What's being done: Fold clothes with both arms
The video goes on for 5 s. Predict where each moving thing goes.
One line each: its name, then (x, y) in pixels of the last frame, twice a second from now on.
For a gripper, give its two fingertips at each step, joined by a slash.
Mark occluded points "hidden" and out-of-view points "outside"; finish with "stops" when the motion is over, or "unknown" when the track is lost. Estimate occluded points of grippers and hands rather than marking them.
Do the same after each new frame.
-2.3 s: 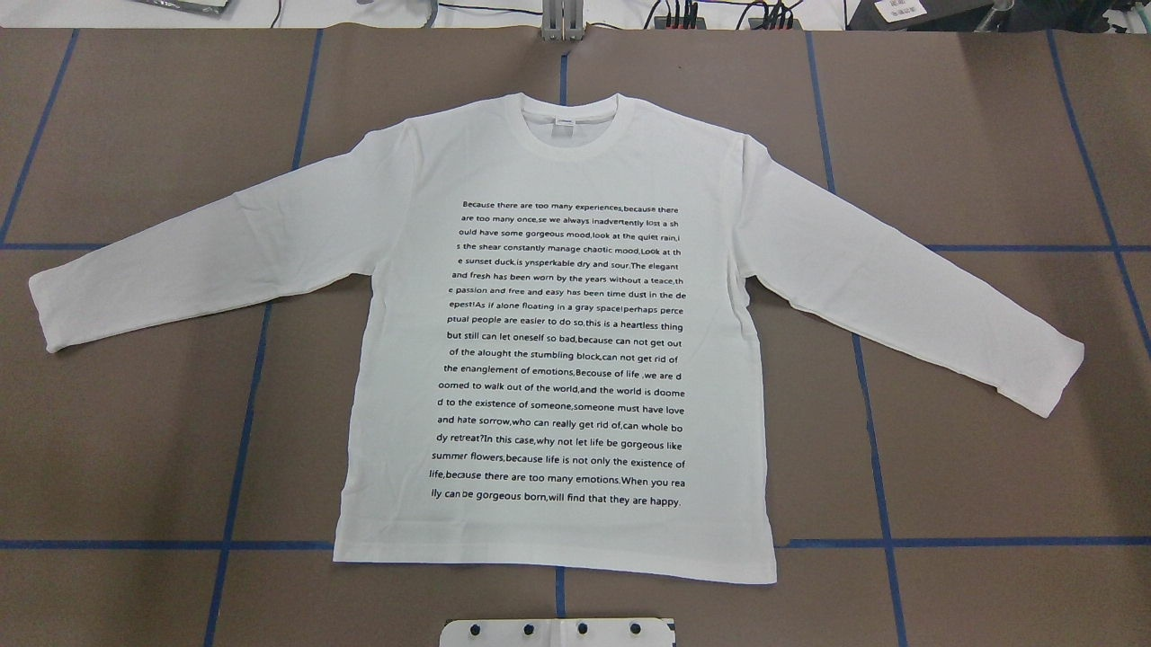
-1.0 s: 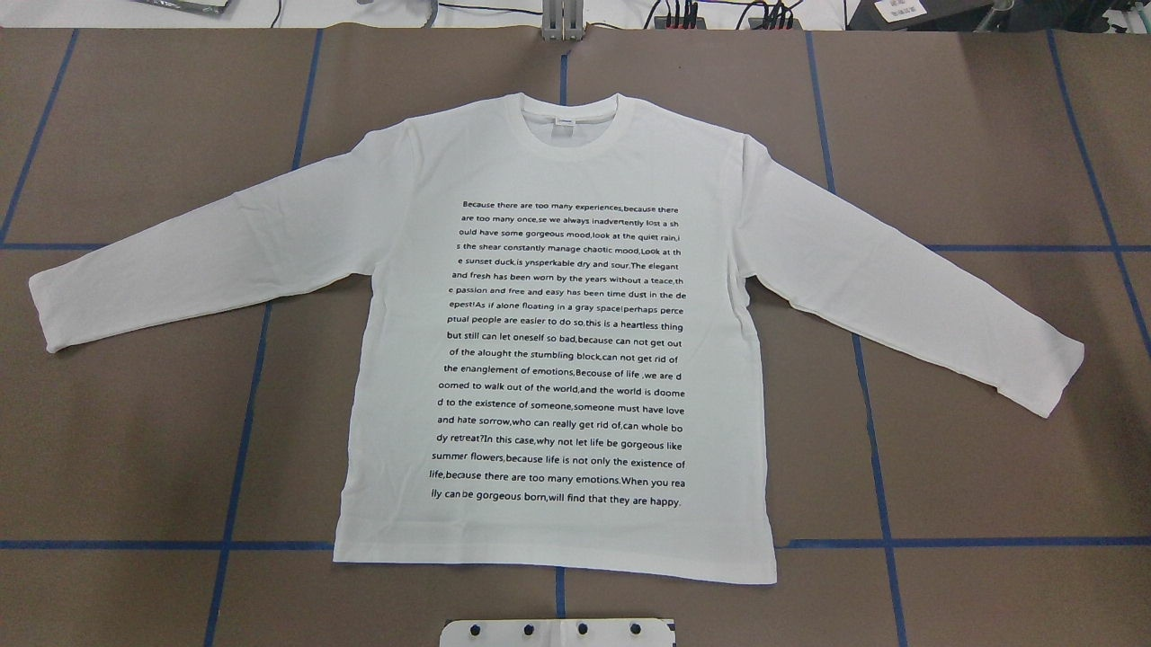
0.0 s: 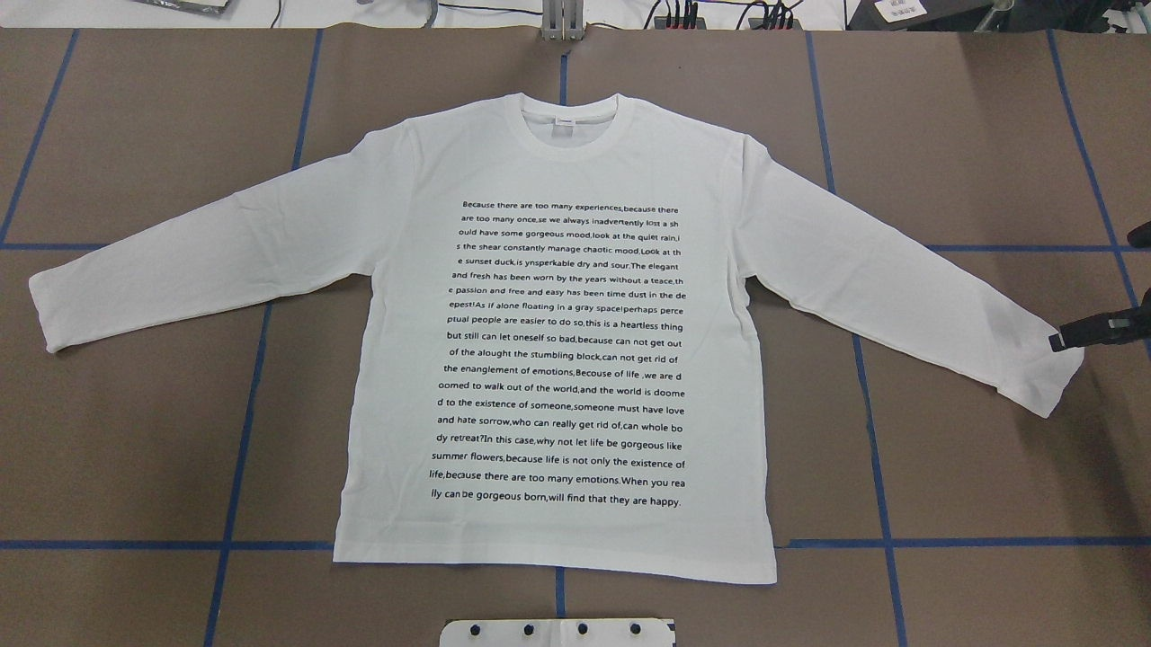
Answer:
white long-sleeve shirt: (559, 331) (559, 331) (559, 331) (559, 331) (559, 331) (558, 330) (555, 329) (543, 325) (528, 328) (520, 332) (520, 332)
robot's right gripper: (1057, 343)/(1116, 337) (1041, 362)/(1100, 354) (1036, 376)/(1092, 369) (1041, 382)/(1093, 376) (1046, 382)/(1077, 379) (1051, 368)/(1052, 368) (1005, 287)/(1006, 287) (854, 156)/(856, 156) (647, 96)/(649, 96) (501, 119)/(503, 120) (489, 187)/(491, 187)

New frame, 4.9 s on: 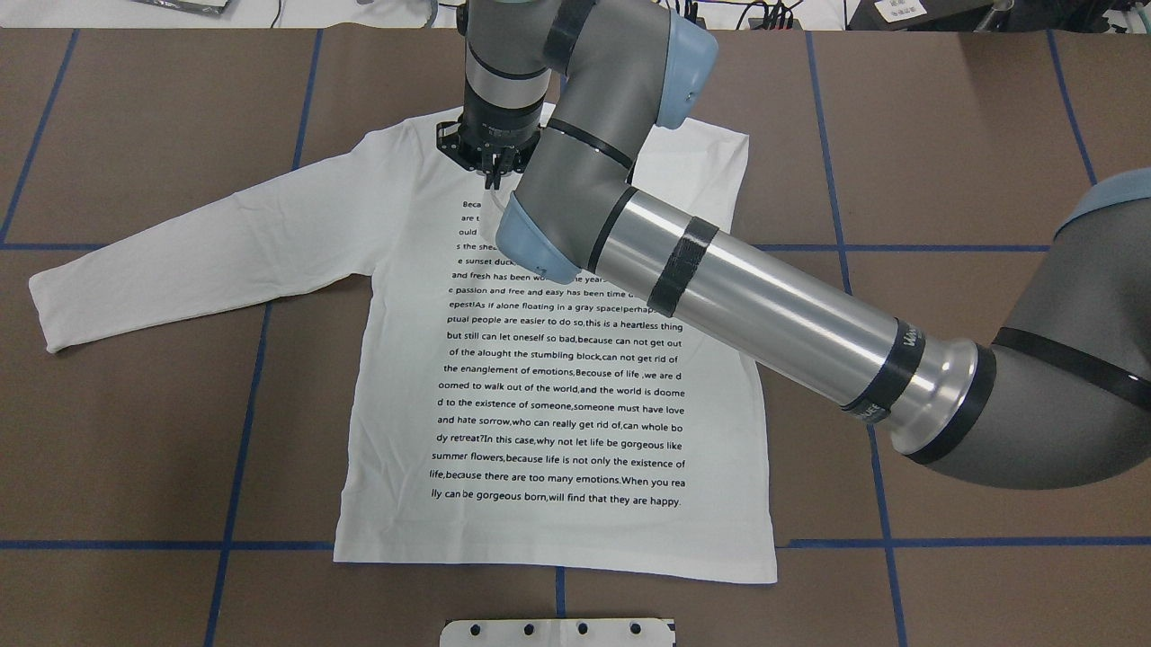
robot's left gripper: outside outside outside outside outside outside/(29, 294) outside/(49, 301) (4, 296)/(68, 288) (8, 299)/(71, 291) (6, 303)/(70, 295) (14, 307)/(77, 300)
robot's right gripper: (490, 182)/(492, 182) (464, 210)/(466, 210) (395, 199)/(424, 197) (372, 197)/(442, 192) (478, 193)/(552, 190) (673, 183)/(749, 175) (765, 171)/(843, 159) (779, 173)/(857, 161) stops

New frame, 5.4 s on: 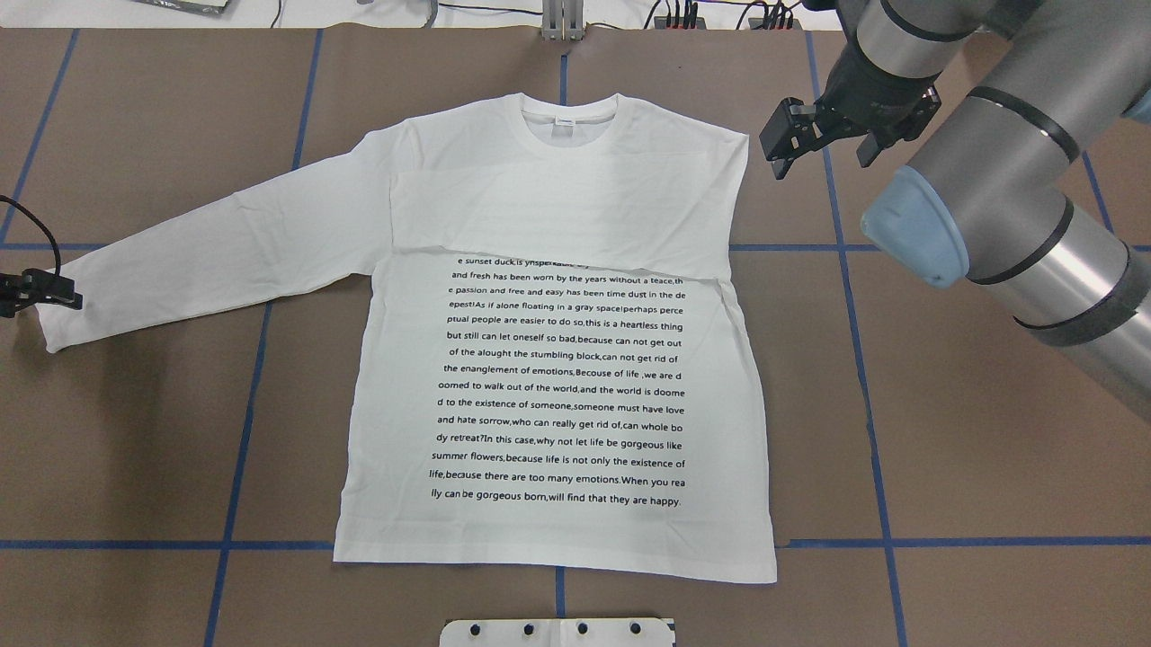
white long-sleeve shirt: (520, 332) (520, 332) (520, 332) (520, 332) (521, 332) (533, 334) (548, 335) (559, 341) stops
robot's left gripper: (15, 310)/(78, 303) (21, 311)/(76, 304) (37, 309)/(72, 305) (62, 303)/(63, 303) (84, 278)/(86, 278) (192, 198)/(194, 198) (386, 105)/(387, 104) (569, 66)/(571, 66) (633, 139)/(635, 138) (676, 191)/(677, 191) (693, 234)/(695, 233)
robot's right gripper: (779, 173)/(857, 162) (781, 173)/(859, 161) (784, 171)/(862, 160) (786, 169)/(865, 158) (799, 178)/(877, 167) (857, 223)/(936, 212) (905, 262)/(982, 252) (915, 270)/(991, 261) (913, 270)/(989, 262) (908, 269)/(983, 261) (901, 269)/(974, 263)

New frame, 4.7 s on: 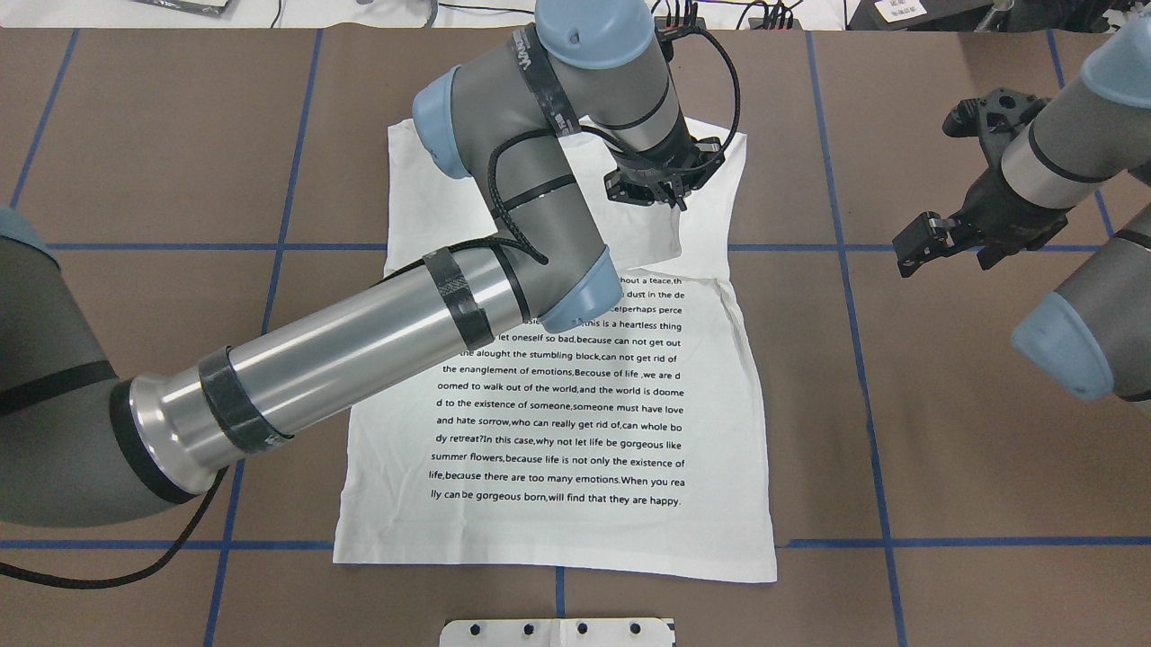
robot's left gripper: (679, 205)/(681, 204) (702, 237)/(704, 237) (699, 233)/(745, 222) (672, 236)/(743, 220) (542, 277)/(612, 274) (341, 346)/(414, 352) (244, 386)/(322, 392) (243, 394)/(321, 399) (246, 394)/(325, 398) stops
robot's right gripper: (905, 271)/(979, 263) (897, 266)/(970, 259) (888, 259)/(960, 253) (879, 256)/(951, 250) (808, 306)/(883, 307) (736, 420)/(812, 426) (719, 517)/(794, 518) (714, 539)/(786, 539) (732, 550)/(803, 550) (736, 560)/(802, 562) (736, 560)/(799, 563)

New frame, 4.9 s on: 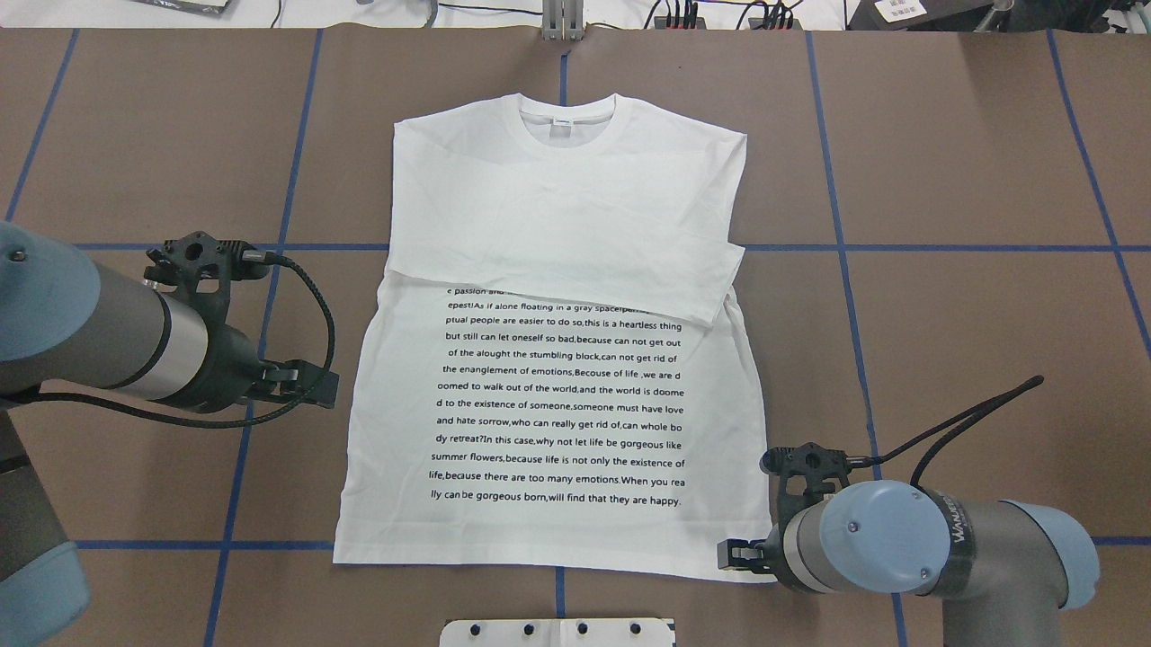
robot's left gripper: (253, 394)/(331, 398) (254, 393)/(332, 397) (255, 393)/(332, 397) (258, 403)/(336, 404) (286, 505)/(362, 498) (307, 563)/(376, 554) (311, 563)/(373, 555) (308, 552)/(368, 547) (314, 546)/(373, 541) (323, 542)/(378, 538) (340, 539)/(367, 537)
robot's right gripper: (736, 560)/(800, 563) (739, 560)/(793, 562) (759, 560)/(766, 560) (753, 559)/(755, 559) (743, 553)/(745, 554) (741, 543)/(743, 544) (741, 534)/(743, 534) (742, 529)/(744, 530) stops

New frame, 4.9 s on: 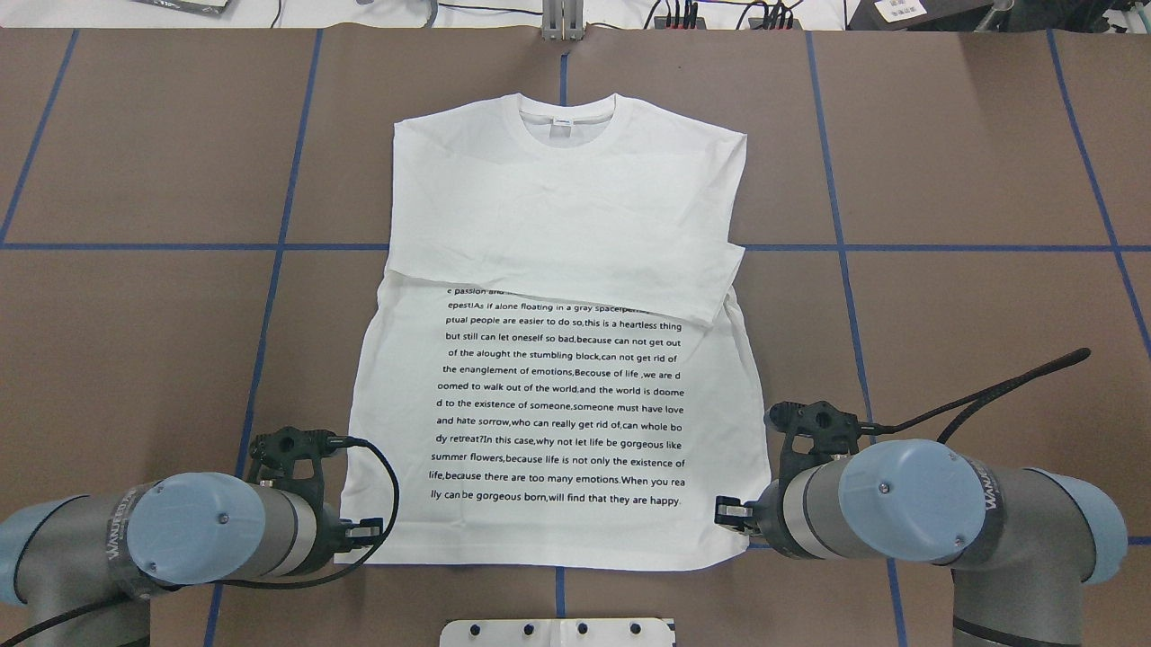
white long-sleeve shirt: (559, 345) (559, 342) (559, 341) (567, 384) (575, 427) (576, 417) (577, 362) (578, 337) (578, 321) (579, 304) (579, 296)
robot's left gripper: (336, 539)/(369, 536) (363, 539)/(366, 538) (369, 534)/(371, 534) (360, 544)/(362, 544) (340, 614)/(343, 614) outside (343, 493)/(345, 493) (334, 329)/(336, 329) (356, 254)/(358, 254) (372, 229)/(374, 229) (379, 223)/(380, 222)
robot's right gripper: (743, 525)/(746, 525) (745, 519)/(747, 519) (756, 507)/(758, 507) (816, 551)/(818, 552) (845, 630)/(847, 630) (842, 611)/(845, 611) (798, 426)/(801, 427) (798, 283)/(800, 284) (781, 208)/(783, 209) (782, 177)/(783, 178) (761, 154)/(763, 154)

